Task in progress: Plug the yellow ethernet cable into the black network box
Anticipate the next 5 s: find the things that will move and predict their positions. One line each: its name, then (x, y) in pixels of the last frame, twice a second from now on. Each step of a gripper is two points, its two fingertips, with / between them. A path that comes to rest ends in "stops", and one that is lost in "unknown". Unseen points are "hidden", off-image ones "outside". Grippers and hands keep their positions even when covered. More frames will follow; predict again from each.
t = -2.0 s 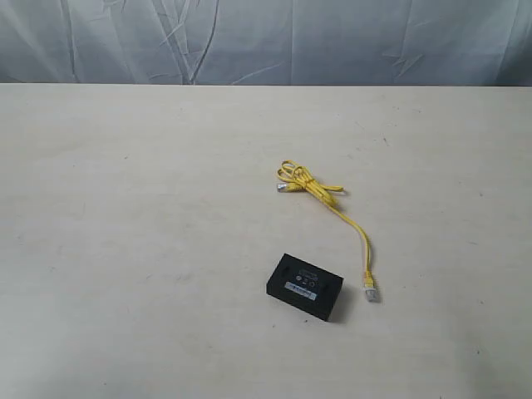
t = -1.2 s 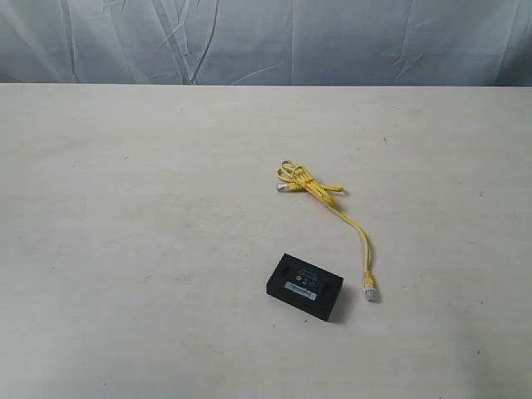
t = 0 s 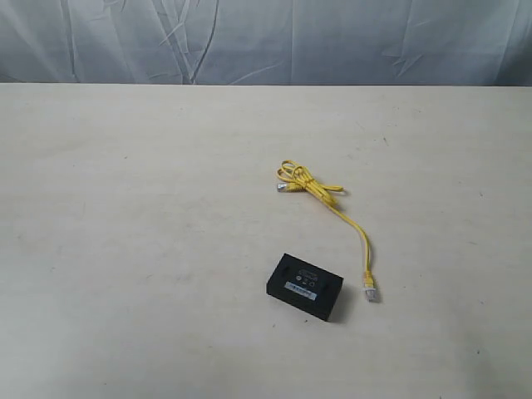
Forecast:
black network box: (304, 287) (304, 287) (304, 287) (304, 287) (301, 287) (295, 279) (285, 266) (279, 257) (273, 247) (272, 233) (272, 233)
robot's left gripper: outside (18, 206)/(19, 206) (196, 223)/(197, 223) (320, 274)/(321, 275) (353, 321)/(353, 321) (324, 311)/(325, 312) (283, 271)/(284, 272) (314, 264)/(314, 265) (282, 280)/(282, 280) (261, 269)/(262, 269) (262, 219)/(262, 220)

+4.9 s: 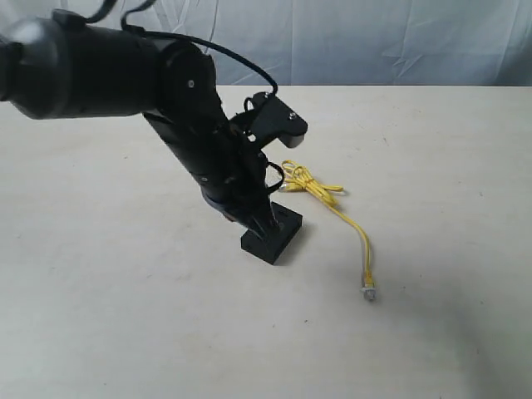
robot's left gripper: (267, 231)/(267, 231) (174, 200)/(175, 200) (172, 190)/(172, 190) (175, 183)/(176, 183) (175, 183)/(176, 183) (176, 182)/(177, 182) (179, 178)/(179, 178) stops
robot's right gripper: outside outside outside outside outside outside (382, 179)/(382, 179) (365, 225)/(361, 220) (386, 250)/(360, 232) (378, 263)/(352, 245) (380, 268)/(353, 252)

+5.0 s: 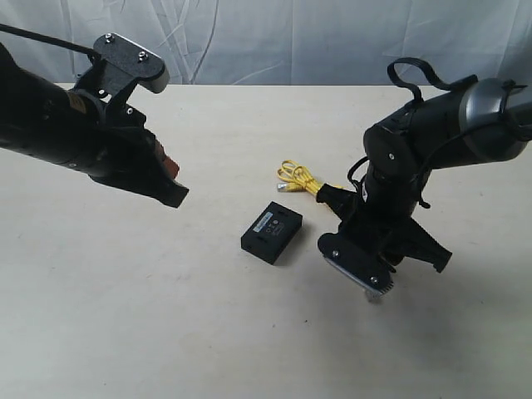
yellow ethernet cable: (326, 204) (326, 204) (326, 204) (326, 204) (342, 203) (379, 214) (422, 243) (421, 248) (418, 249) stops
robot's left gripper: (179, 178)/(179, 178) (179, 178)/(179, 178) (177, 175)/(178, 175) (177, 174)/(177, 175) (177, 174)/(177, 175) (177, 174)/(177, 175) (173, 182)/(174, 182) (190, 182)/(190, 182) (229, 222)/(229, 222) (248, 236)/(248, 237) (255, 235)/(255, 236)
robot's right gripper: (380, 268)/(353, 252) (367, 259)/(366, 259) (364, 228)/(364, 228) (384, 247)/(361, 225) (365, 262)/(352, 250) (353, 252)/(353, 251) (368, 274)/(369, 273) (351, 262)/(351, 261) (346, 266)/(346, 265) stops

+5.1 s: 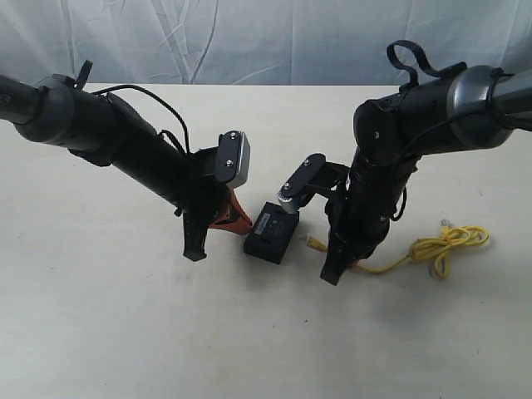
robot's right gripper: (342, 266)/(342, 265) (331, 284)/(343, 261) (343, 277)/(356, 255) (342, 279)/(347, 267) (341, 261)/(342, 259) (344, 265)/(344, 263) (339, 268)/(339, 266) (344, 263)/(344, 261) (349, 262)/(350, 259) (339, 267)/(340, 265) (337, 266)/(338, 264)

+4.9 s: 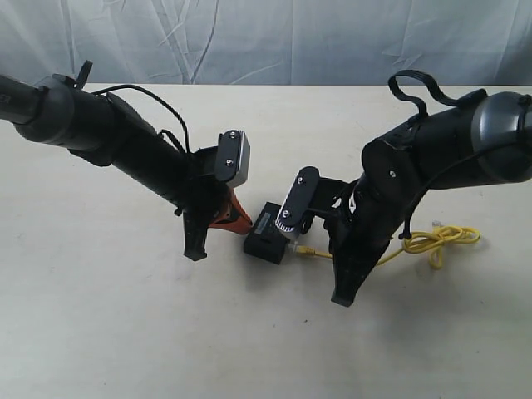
yellow ethernet cable: (408, 244) (407, 243) (407, 242) (408, 241) (411, 240) (410, 241) (408, 241) (407, 239) (404, 239) (398, 234) (390, 223)
robot's left gripper: (255, 235)/(255, 235) (255, 235)/(255, 235) (255, 235)/(255, 235) (255, 235)/(255, 235) (255, 235)/(255, 235) (255, 235)/(255, 235) (255, 235)/(255, 235) (255, 235)/(255, 235) (256, 235)/(256, 236) (254, 244)/(254, 244) (252, 247)/(252, 247)
robot's right gripper: (339, 266)/(339, 264) (339, 265)/(339, 262) (340, 261)/(340, 259) (342, 261)/(342, 259) (344, 258)/(345, 256) (341, 257)/(342, 255) (342, 261)/(343, 259) (337, 255)/(337, 253) (328, 263)/(328, 261) (324, 260)/(324, 258) (324, 249)/(324, 247)

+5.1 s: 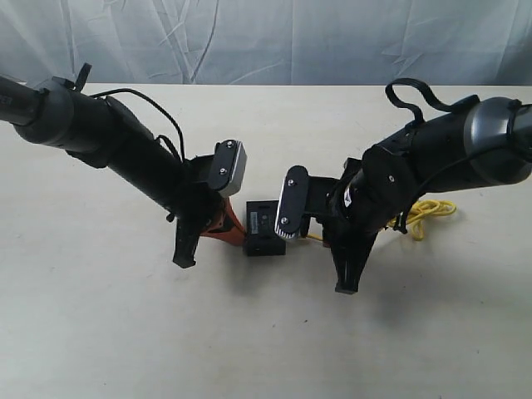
black network box: (266, 228) (265, 225) (264, 222) (261, 218) (258, 217) (256, 217) (256, 218) (256, 218) (256, 221) stops
yellow ethernet cable: (389, 222) (387, 221) (385, 220) (382, 217) (379, 217) (377, 218) (376, 219) (377, 219) (377, 220) (378, 221) (379, 224)
robot's left gripper: (251, 248)/(251, 248) (249, 245)/(249, 246) (247, 238)/(247, 238) (245, 236)/(245, 236) stops
robot's right gripper: (323, 249)/(324, 247) (324, 249)/(324, 247) (323, 248)/(323, 246) (318, 241)/(318, 239) (317, 241)/(318, 239) (314, 242)/(314, 239) (315, 244)/(315, 242) (315, 245)/(315, 242) (318, 249)/(318, 247) (318, 249)/(319, 247) (315, 266)/(320, 231)

